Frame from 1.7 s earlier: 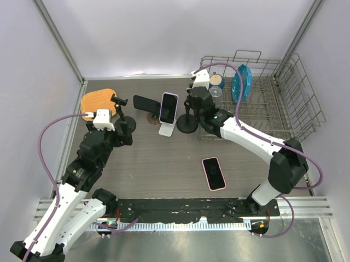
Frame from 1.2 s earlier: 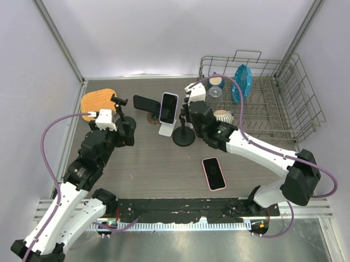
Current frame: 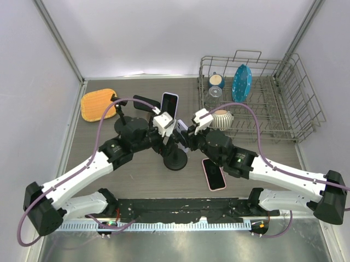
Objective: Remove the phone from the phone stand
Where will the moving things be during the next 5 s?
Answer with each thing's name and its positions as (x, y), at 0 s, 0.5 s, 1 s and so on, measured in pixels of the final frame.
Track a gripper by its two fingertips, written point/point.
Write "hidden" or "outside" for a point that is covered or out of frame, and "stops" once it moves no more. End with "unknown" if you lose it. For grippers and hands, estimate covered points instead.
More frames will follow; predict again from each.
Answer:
black round-base clamp stand: (177, 152) (177, 152) (177, 152) (178, 152) (179, 152) (179, 153) (180, 156) (182, 159) (178, 160) (178, 158) (181, 156)
phone in lavender case: (183, 135) (184, 135) (184, 135) (186, 135) (186, 136) (186, 138) (188, 139) (190, 142) (192, 142) stops
robot's left gripper: (166, 133)/(178, 146) (175, 140)/(179, 145) (177, 141)/(181, 145) (178, 142)/(181, 145) (178, 141)/(183, 146) (181, 143)/(185, 147) (181, 143)/(185, 147) (183, 147)/(187, 150) (182, 147)/(186, 150) (175, 139)/(176, 139) (177, 142)/(182, 147)
robot's right gripper: (182, 131)/(185, 130) (182, 132)/(184, 131) (179, 131)/(186, 127) (179, 129)/(184, 127) (181, 129)/(183, 128) (180, 131)/(182, 129) (180, 132)/(182, 131) (185, 135)/(187, 134) (189, 135)/(191, 135) (198, 132)/(200, 131) (193, 133)/(196, 132)

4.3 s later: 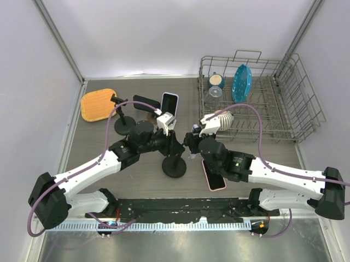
black round-base clamp stand: (177, 158) (180, 157) (182, 156) (183, 155) (183, 154) (183, 155) (183, 158) (182, 160) (182, 159) (179, 157) (173, 146)
phone in lavender case: (194, 141) (193, 141) (192, 141) (191, 141) (191, 140) (191, 141) (191, 144) (192, 145) (195, 145) (203, 144) (212, 144)
robot's left gripper: (180, 144)/(183, 147) (174, 137)/(176, 139) (177, 143)/(184, 152) (185, 144)/(187, 146) (184, 143)/(185, 144) (183, 143)/(184, 144) (183, 147)/(183, 148) (181, 148)/(182, 149) (181, 149)/(181, 149) (175, 146)/(176, 146) (171, 136)/(172, 136)
robot's right gripper: (192, 134)/(194, 133) (194, 133)/(197, 132) (189, 133)/(192, 132) (188, 133)/(190, 132) (186, 133)/(189, 132) (186, 135)/(189, 134) (189, 137)/(191, 137) (189, 137)/(191, 137) (190, 137)/(193, 137) (209, 136)/(212, 136) (213, 134)/(216, 135)

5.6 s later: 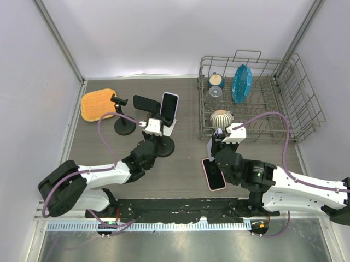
black round-base clamp stand: (164, 139) (140, 134) (128, 130) (123, 132) stops
phone in lavender case: (215, 145) (215, 145) (215, 146) (215, 146) (214, 146) (212, 147) (210, 147) (206, 150) (202, 151) (200, 152) (199, 154)
robot's left gripper: (160, 125)/(161, 125) (133, 119)/(133, 119) (120, 115)/(120, 115) (116, 118)/(117, 118) (109, 122)/(118, 120) (105, 126)/(125, 120) (126, 125)/(147, 127) (169, 141)/(185, 157) (192, 153)/(206, 171) (198, 150)/(211, 160) (201, 154)/(202, 154)
robot's right gripper: (214, 136)/(217, 136) (214, 136)/(216, 136) (215, 136)/(218, 136) (215, 137)/(218, 137) (216, 137)/(218, 137) (215, 137)/(218, 137) (211, 138)/(213, 137) (206, 140)/(208, 140) (202, 141)/(204, 142) (201, 143)/(203, 143) (199, 142)/(202, 142)

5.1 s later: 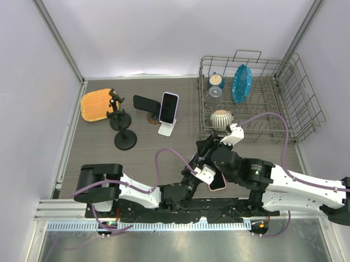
phone in lavender case: (199, 154) (197, 151) (193, 161) (191, 170) (195, 173) (196, 175) stops
robot's left gripper: (200, 154)/(201, 155) (194, 154)/(196, 154) (186, 159)/(187, 159) (190, 170)/(191, 170) (194, 173)/(196, 173) (192, 176)/(200, 173) (193, 175)/(205, 171) (198, 174)/(212, 171) (197, 174)/(212, 170) (187, 175)/(204, 171) (186, 175)/(204, 172)
robot's right gripper: (198, 142)/(208, 143) (213, 131)/(229, 135) (225, 132)/(241, 137) (227, 132)/(243, 137) stops

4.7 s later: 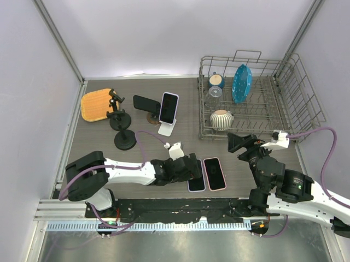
robot's left gripper: (183, 175)/(201, 172) (190, 175)/(208, 173) (193, 173)/(211, 174) (181, 149)/(199, 151) (146, 110)/(166, 110) (157, 100)/(176, 103) (159, 97)/(178, 101) (161, 100)/(179, 103) (162, 101)/(179, 105) (163, 102)/(178, 105) (159, 99)/(174, 102)
robot's right gripper: (229, 133)/(244, 138) (229, 134)/(243, 138) (229, 134)/(243, 138) (228, 134)/(243, 139) (209, 138)/(227, 139) (210, 138)/(228, 137) (232, 135)/(249, 134) stops

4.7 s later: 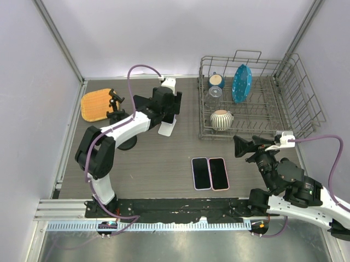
phone in lavender case: (169, 108) (165, 104) (175, 141) (176, 179) (177, 180) (177, 179) (177, 179) (181, 179) (185, 177) (186, 176) (186, 175)
robot's left gripper: (163, 102)/(177, 105) (156, 95)/(172, 97) (169, 132)/(184, 135) (170, 170)/(186, 174) (171, 172)/(186, 174) (170, 171)/(187, 172) (168, 173)/(187, 174) (170, 184)/(188, 184) (178, 183)/(195, 183) (178, 177)/(195, 177) (169, 161)/(187, 160)
robot's right gripper: (234, 136)/(252, 135) (234, 136)/(251, 135) (234, 136)/(252, 135) (236, 136)/(254, 136) (238, 136)/(255, 136) (240, 136)/(257, 136) stops

